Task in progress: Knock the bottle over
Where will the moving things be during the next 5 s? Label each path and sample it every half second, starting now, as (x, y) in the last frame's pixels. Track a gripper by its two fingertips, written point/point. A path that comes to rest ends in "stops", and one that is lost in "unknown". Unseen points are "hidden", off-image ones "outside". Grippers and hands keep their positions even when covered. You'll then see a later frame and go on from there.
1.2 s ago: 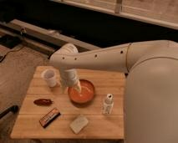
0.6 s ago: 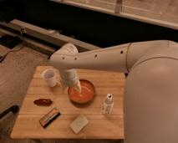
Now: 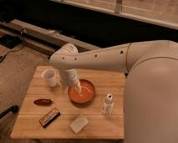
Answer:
clear plastic bottle with white cap: (108, 105) (108, 105) (108, 105) (108, 105) (108, 105) (108, 105) (108, 105) (108, 105) (107, 105) (102, 106) (96, 108)
beige sponge: (79, 124) (79, 124) (79, 124) (79, 124) (79, 124) (79, 124) (79, 124) (79, 124) (79, 124) (78, 126) (76, 128)
robot's right gripper: (64, 94)/(81, 92) (64, 94)/(81, 92) (75, 91)/(92, 90) (88, 88)/(106, 90) (95, 86)/(114, 90) (100, 90)/(119, 94) (102, 95)/(120, 100) (100, 98)/(118, 103) (95, 96)/(112, 101) (91, 94)/(108, 99) (88, 92)/(105, 96)

